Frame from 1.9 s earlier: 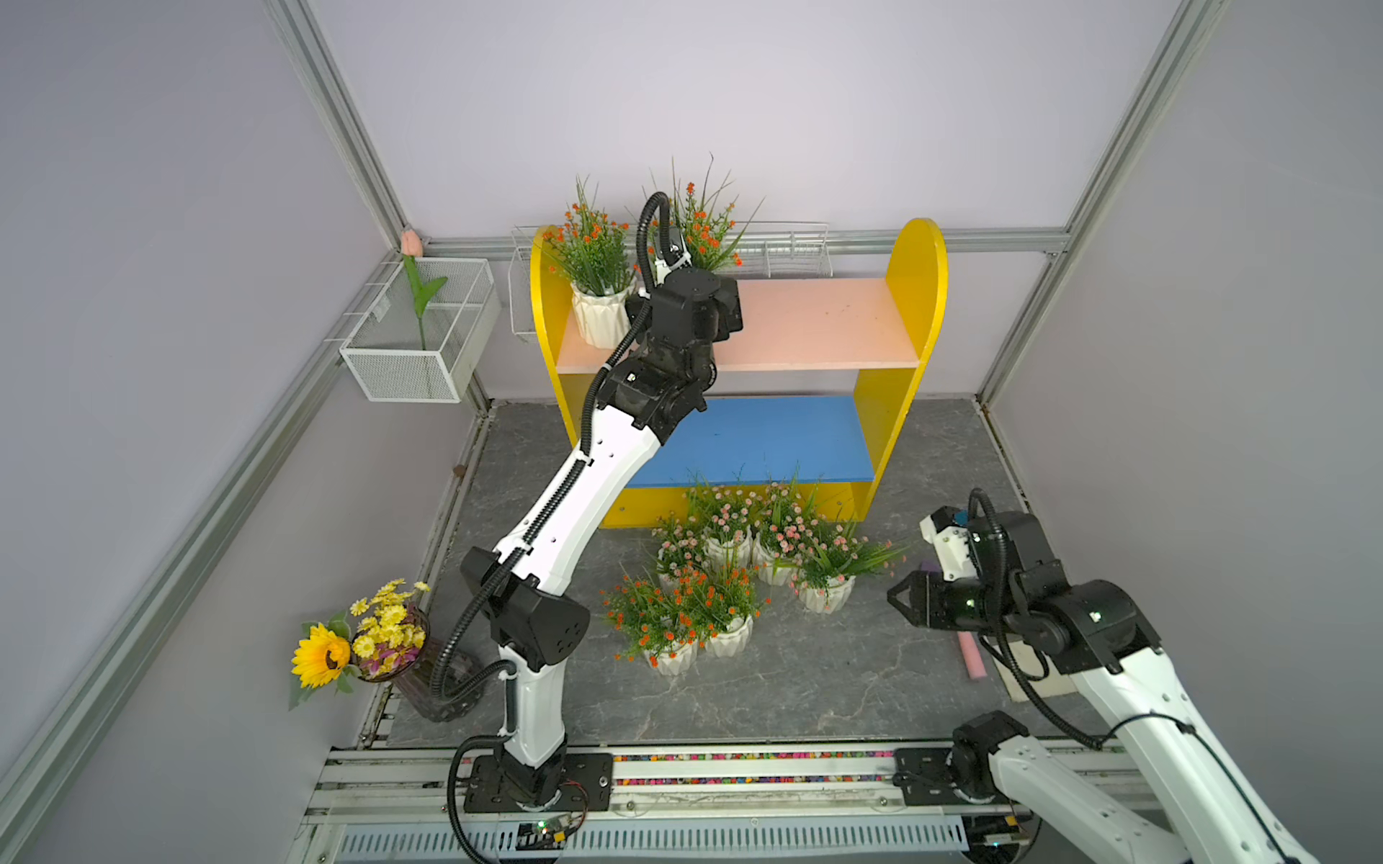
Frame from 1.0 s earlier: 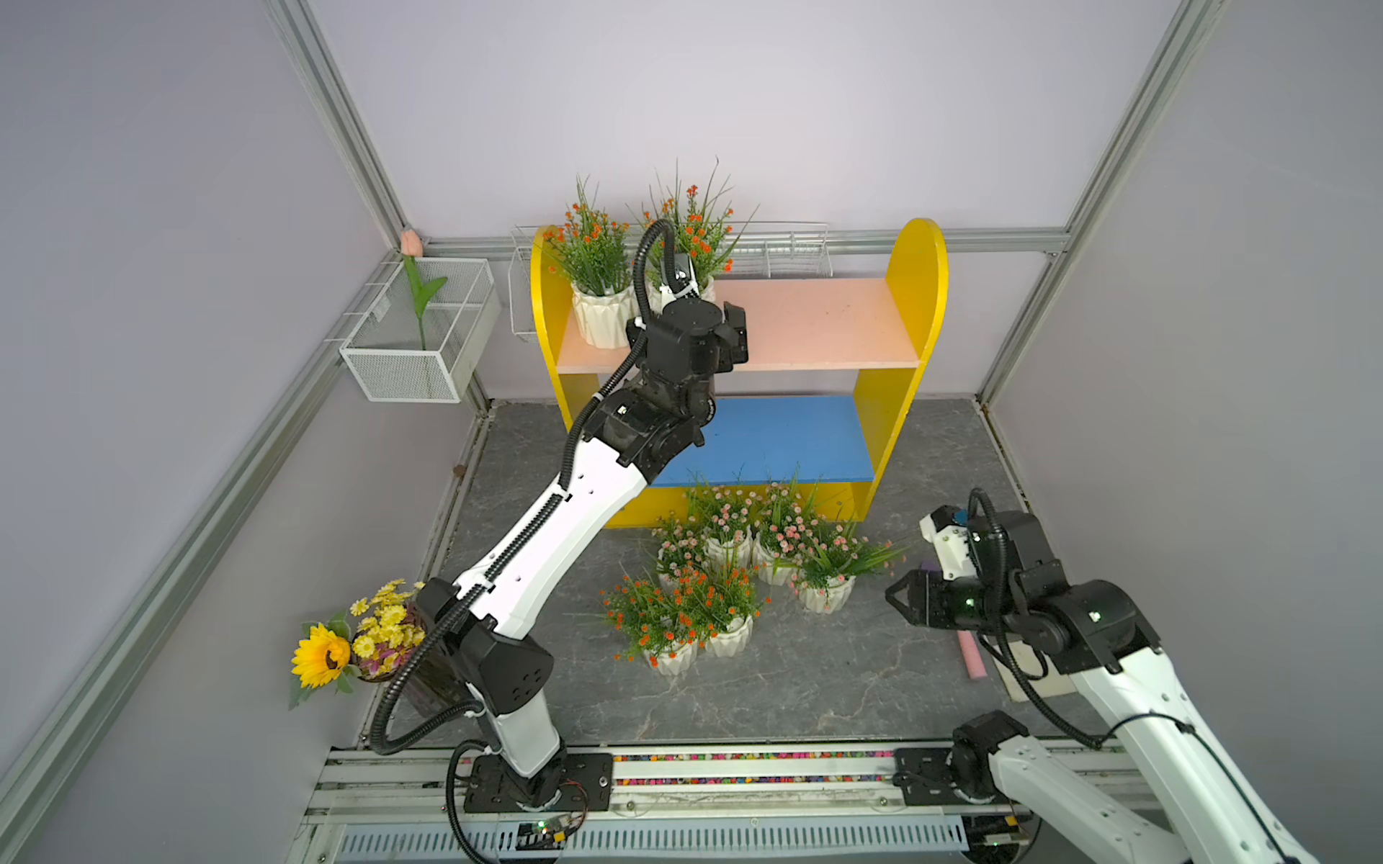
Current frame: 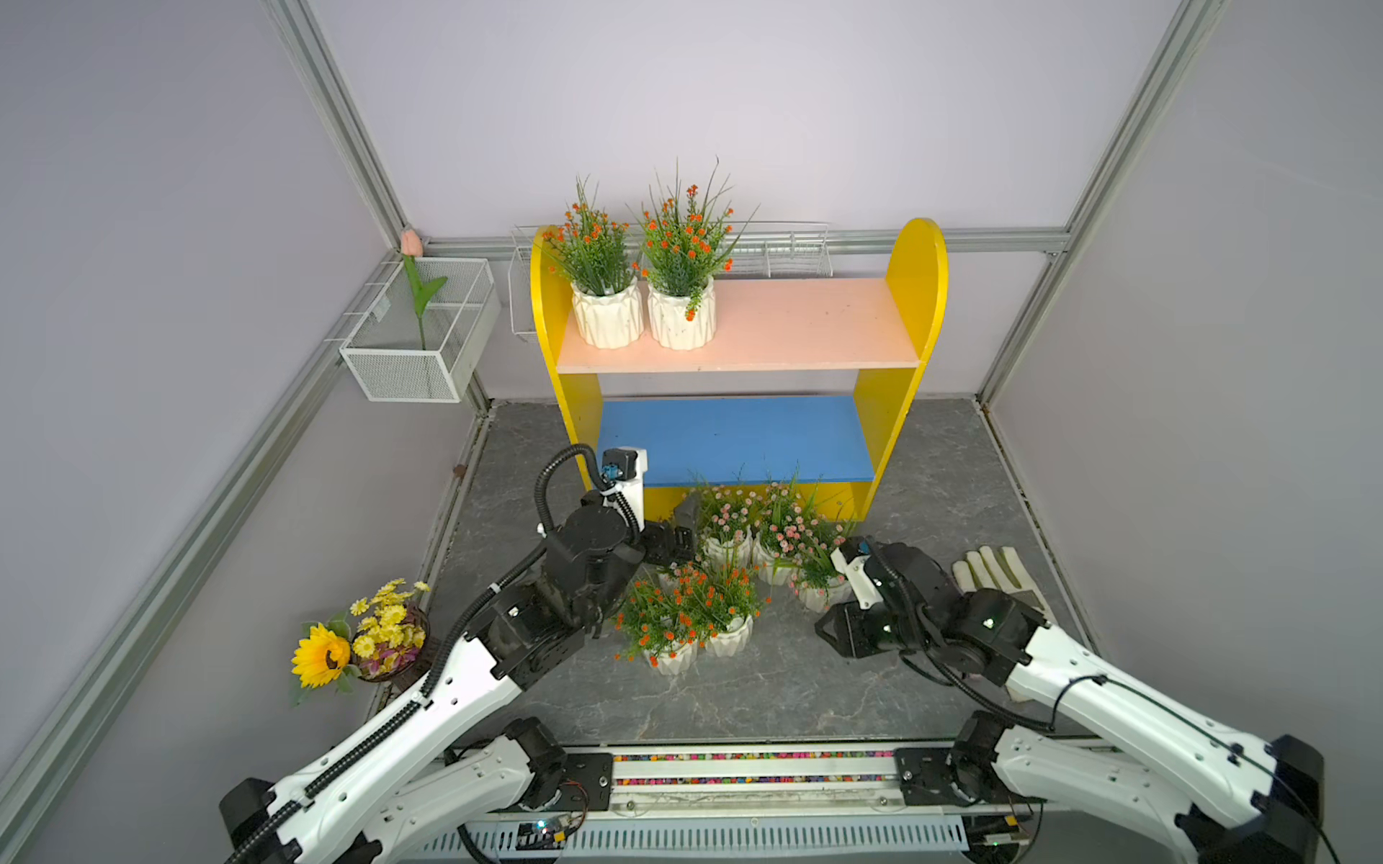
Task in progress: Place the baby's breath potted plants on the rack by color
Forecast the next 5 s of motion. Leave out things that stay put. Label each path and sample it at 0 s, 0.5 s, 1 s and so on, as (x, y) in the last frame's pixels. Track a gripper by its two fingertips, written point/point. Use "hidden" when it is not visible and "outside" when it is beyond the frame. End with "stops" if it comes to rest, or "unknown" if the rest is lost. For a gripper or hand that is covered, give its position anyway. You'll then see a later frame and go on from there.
orange-flowered plant in white pot: (720, 607) (720, 607) (720, 607) (717, 605) (713, 603) (710, 603) (717, 606) (737, 609) (771, 583) (803, 542) (802, 531)
robot's left gripper: (633, 485)/(695, 496) (625, 518)/(681, 528) (624, 521)/(680, 531) (622, 525)/(678, 535) (620, 526)/(677, 536) (618, 528)/(675, 537) (618, 533)/(674, 543) (621, 533)/(678, 544) (638, 532)/(693, 550) (670, 524)/(722, 556) (734, 542)/(783, 590)
robot's right gripper: (818, 627)/(836, 624) (769, 629)/(782, 624) (758, 620)/(770, 616) (743, 610)/(755, 607) (738, 602)/(749, 599) (735, 602)/(746, 599) (741, 602)/(745, 600) (764, 601)/(767, 600) (796, 580)/(800, 579) (830, 533)/(834, 532) (825, 524)/(828, 523)

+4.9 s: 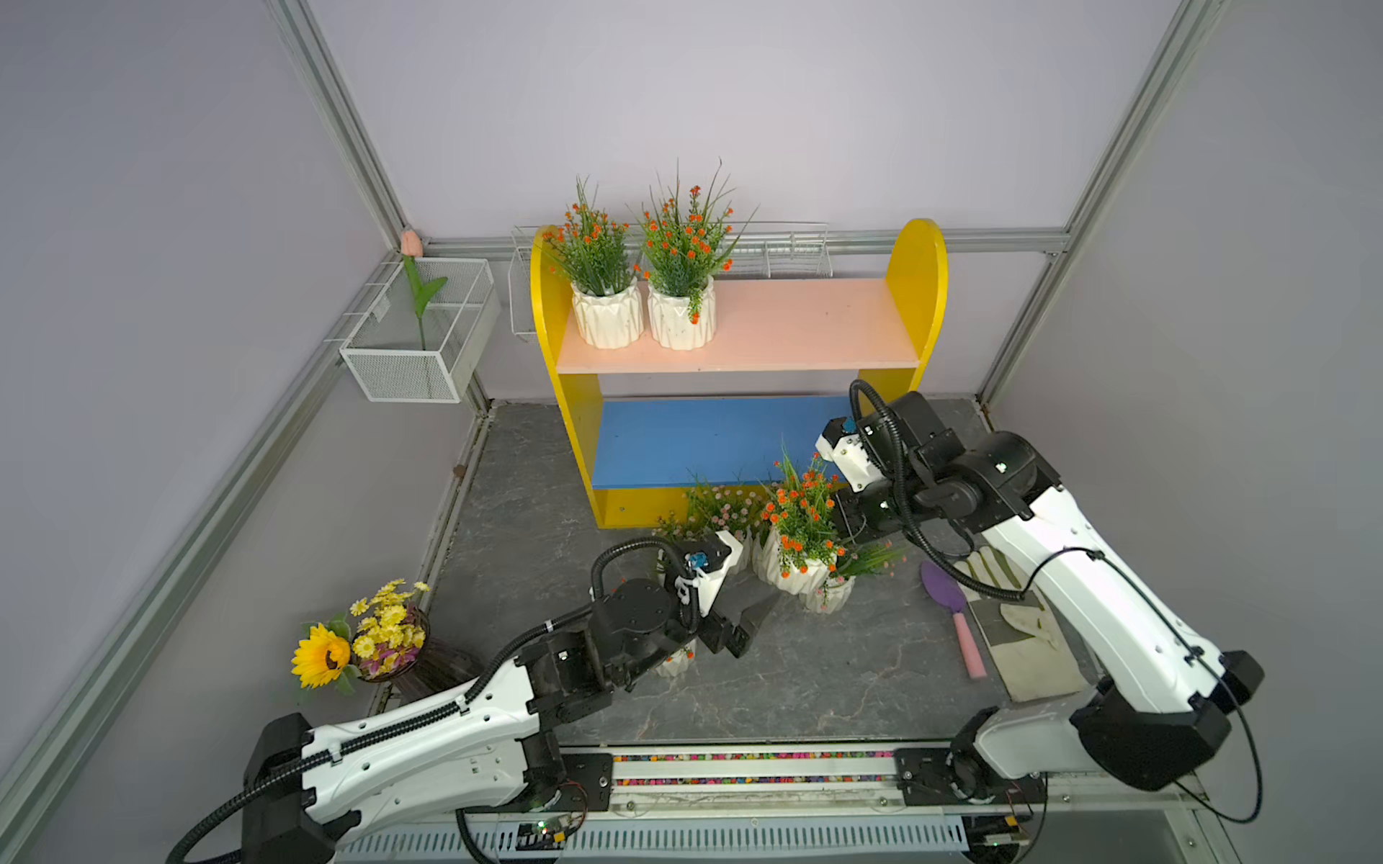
orange-flowered plant in white pot: (802, 531) (802, 531) (800, 533) (800, 534) (805, 528) (809, 479) (828, 406) (843, 319) (820, 293) (800, 272) (790, 272)
robot's left gripper: (727, 542)/(775, 590) (754, 538)/(804, 585) (768, 529)/(819, 575) (773, 530)/(820, 571) (769, 529)/(817, 570) (773, 493)/(825, 532) (780, 421)/(840, 454) (802, 337)/(866, 364) (783, 309)/(845, 326) (753, 306)/(814, 316) (747, 307)/(809, 313)
robot's right gripper: (826, 524)/(829, 523) (821, 527)/(824, 526) (817, 526)/(820, 525) (816, 529)/(819, 528) (815, 528)/(821, 526) (871, 521)/(879, 520) (886, 555)/(895, 554) (890, 574)/(899, 574) stops

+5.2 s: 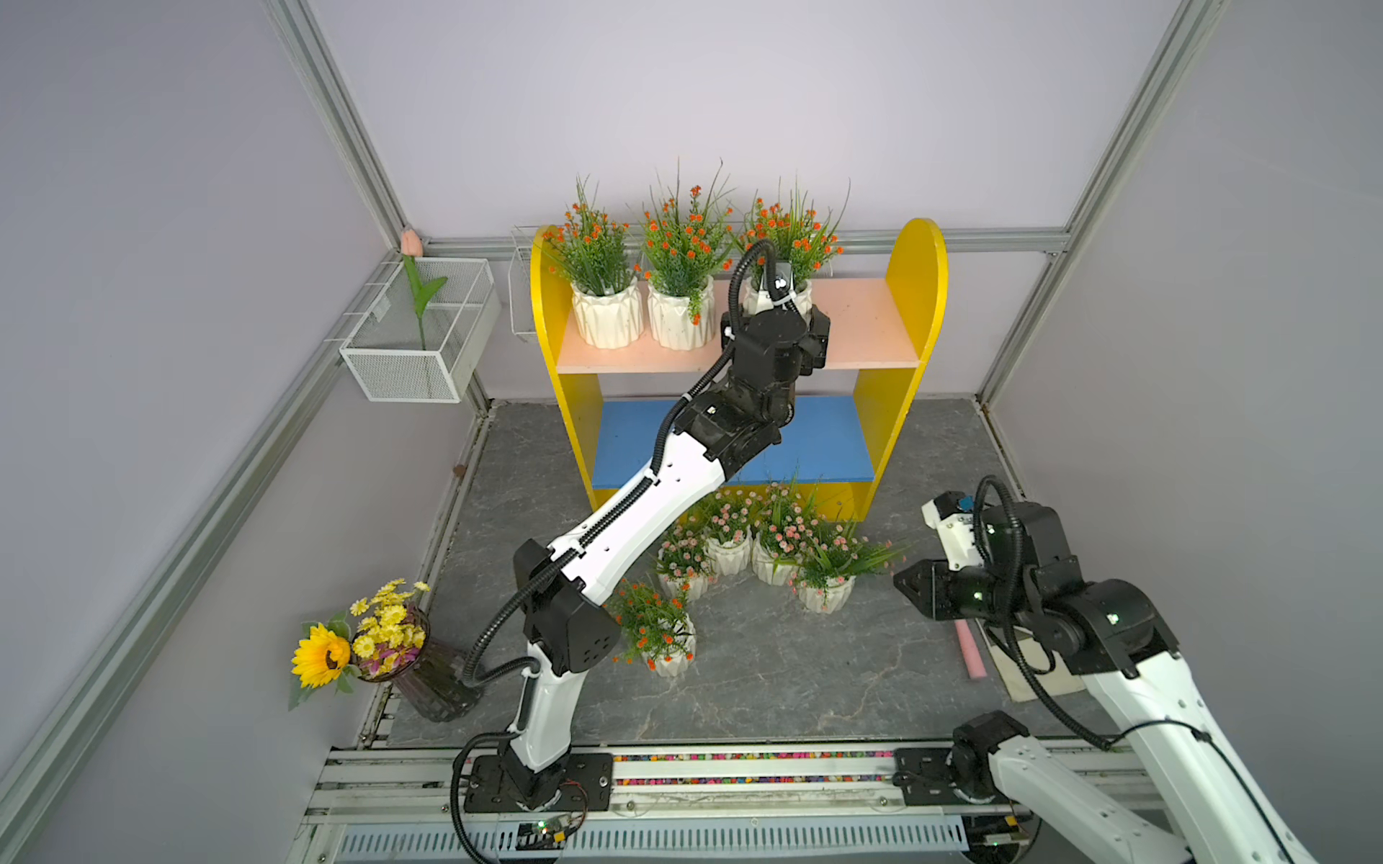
robot's left gripper: (747, 307)/(808, 311) (744, 308)/(810, 311) (739, 308)/(805, 309) (740, 313)/(807, 315) (741, 316)/(809, 318) (728, 334)/(799, 338) (682, 407)/(754, 423) (647, 502)/(710, 524) (633, 544)/(691, 567) (618, 552)/(677, 572) (611, 557)/(669, 577)
robot's right gripper: (897, 579)/(908, 579) (898, 579)/(910, 579) (899, 579)/(912, 579) (899, 580)/(914, 579) (900, 581)/(915, 581) (899, 581)/(915, 581) (877, 581)/(893, 579) (791, 586)/(805, 580) (727, 605)/(740, 598) (698, 618)/(712, 611) (678, 617)/(690, 610)

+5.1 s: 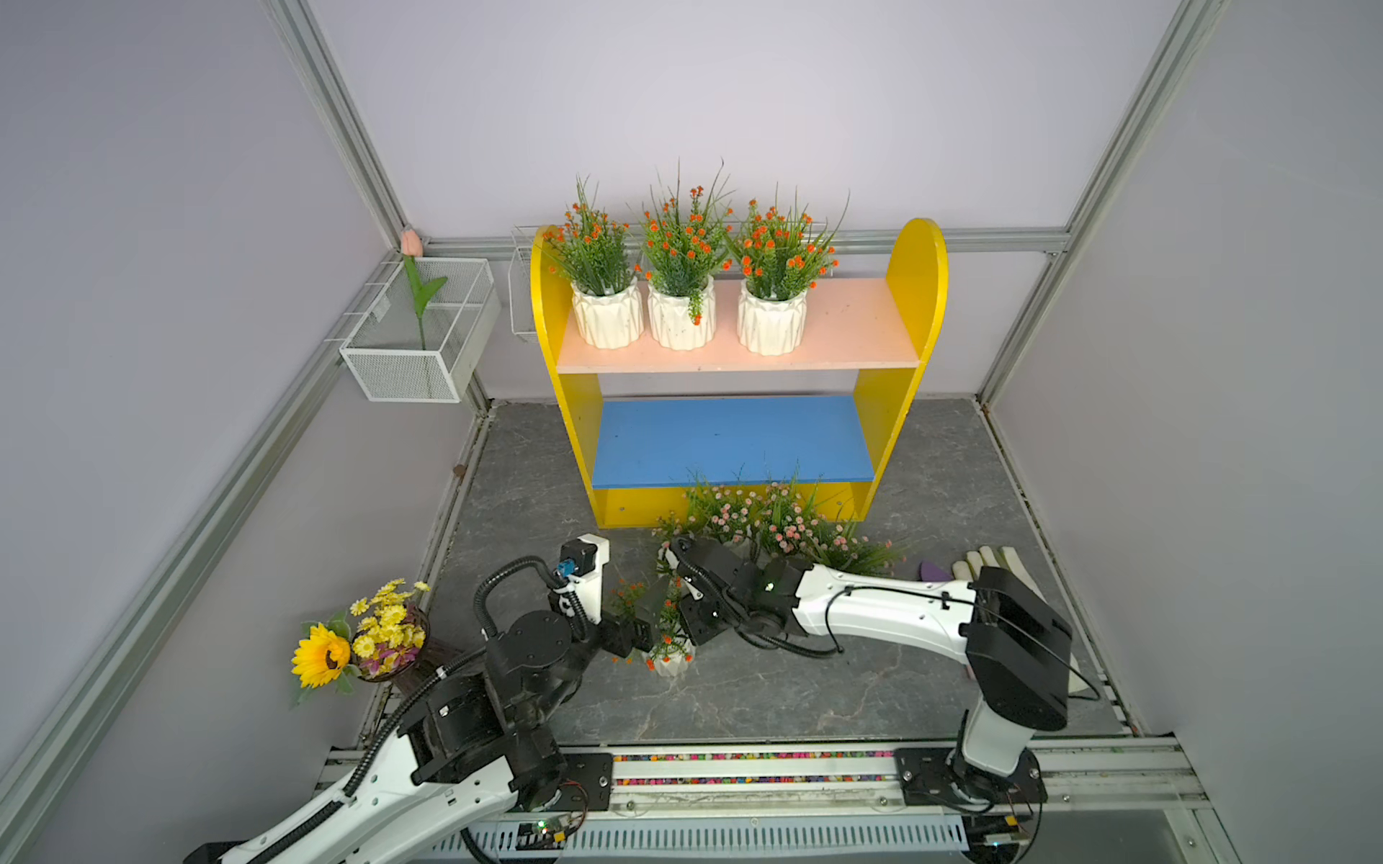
orange-flowered plant in white pot: (657, 626) (657, 626) (663, 625) (688, 614) (736, 576) (774, 550) (786, 544) (782, 545) (777, 549) stops
robot's left gripper: (607, 558)/(666, 578) (604, 560)/(663, 580) (603, 563)/(662, 582) (596, 562)/(656, 580) (606, 563)/(663, 583) (656, 562)/(707, 592) (711, 568)/(757, 612) (746, 566)/(791, 618) (744, 553)/(798, 596) (749, 547)/(804, 589) (755, 550)/(805, 590)
robot's right gripper: (679, 618)/(691, 612) (679, 621)/(689, 615) (684, 615)/(688, 613) (710, 612)/(714, 610) (759, 574)/(763, 572) (812, 542)/(816, 540) (815, 540)/(818, 538) (806, 545)/(809, 544) (796, 552)/(800, 550) stops

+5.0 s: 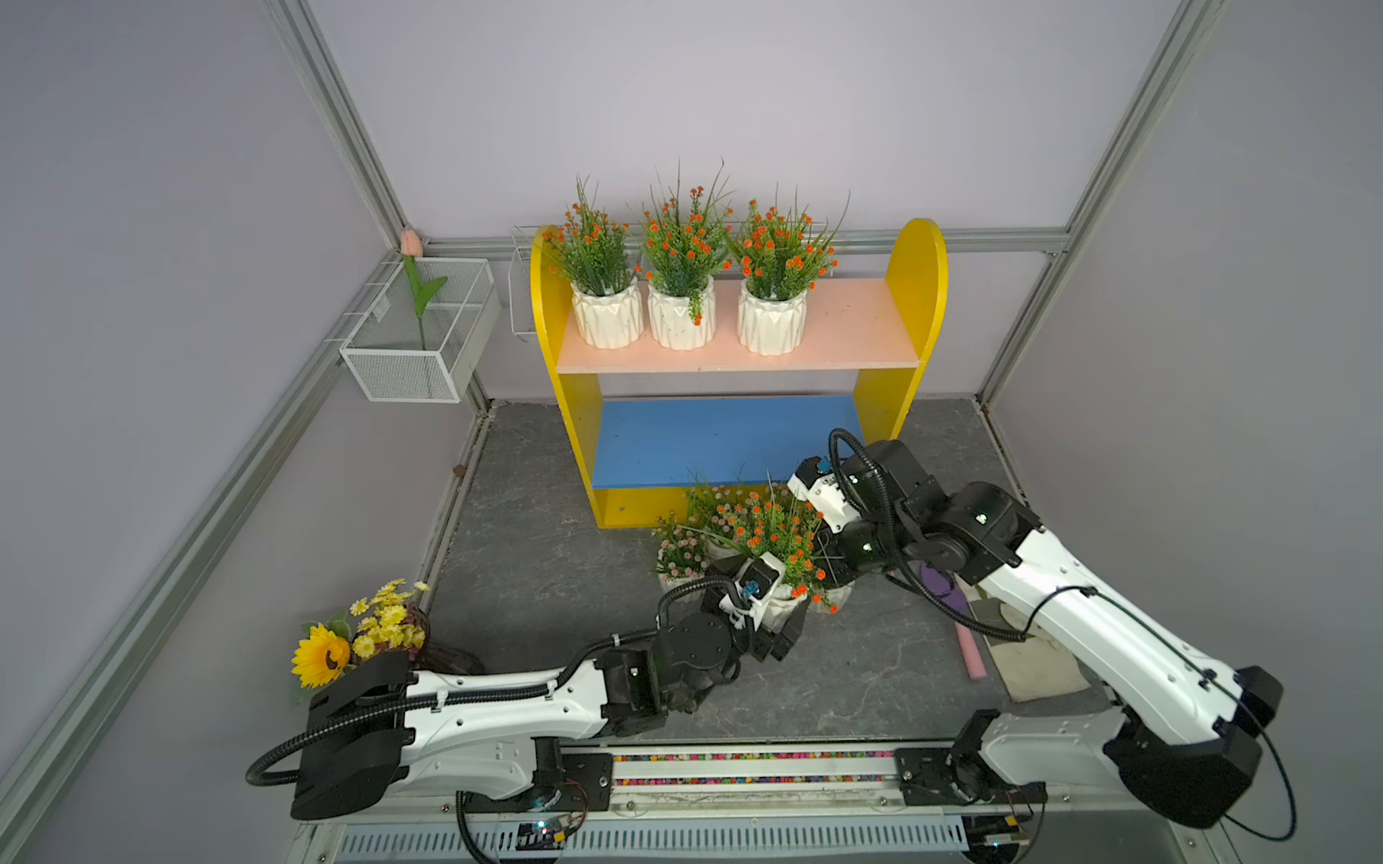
orange-flowered plant in white pot: (776, 555) (782, 553) (798, 520) (833, 453) (882, 378) (890, 341) (887, 314) (883, 290) (876, 284) stops
robot's left gripper: (755, 550)/(805, 590) (758, 548)/(808, 588) (765, 519)/(820, 557) (789, 450)/(850, 482) (843, 384)/(907, 415) (873, 339)/(936, 369) (838, 300)/(904, 323) (841, 309)/(904, 326) (830, 302)/(893, 313) stops
robot's right gripper: (795, 563)/(798, 561) (813, 551)/(822, 547) (855, 555)/(868, 552) (880, 589)/(894, 587) (876, 603)/(891, 602) stops

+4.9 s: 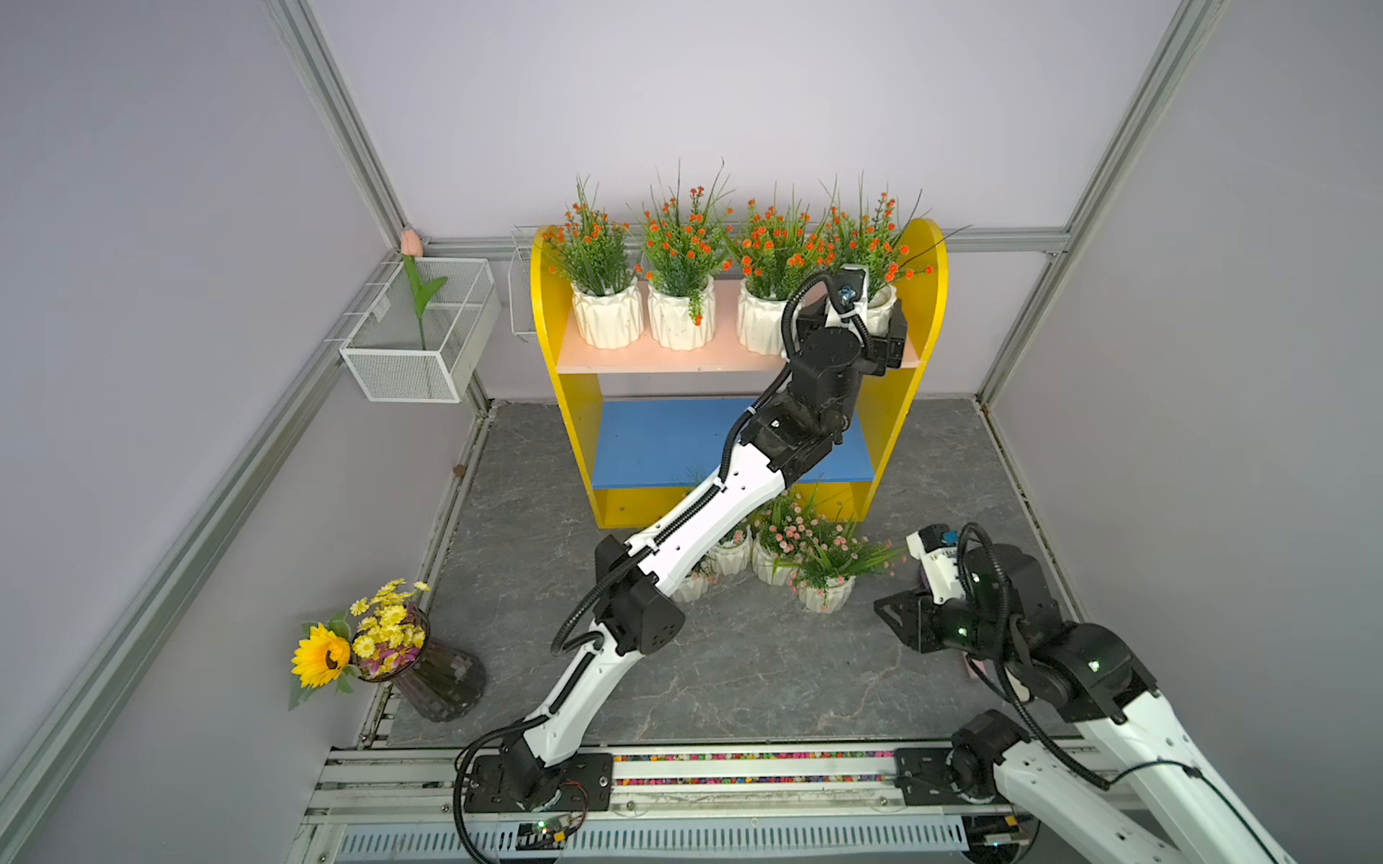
robot's left gripper: (833, 296)/(896, 304) (830, 292)/(899, 300) (833, 297)/(901, 308) (839, 306)/(908, 320) (838, 312)/(907, 325) (832, 308)/(902, 323) (838, 305)/(896, 318) (840, 302)/(896, 314) (836, 300)/(897, 313) (831, 308)/(894, 322) (829, 319)/(889, 335)

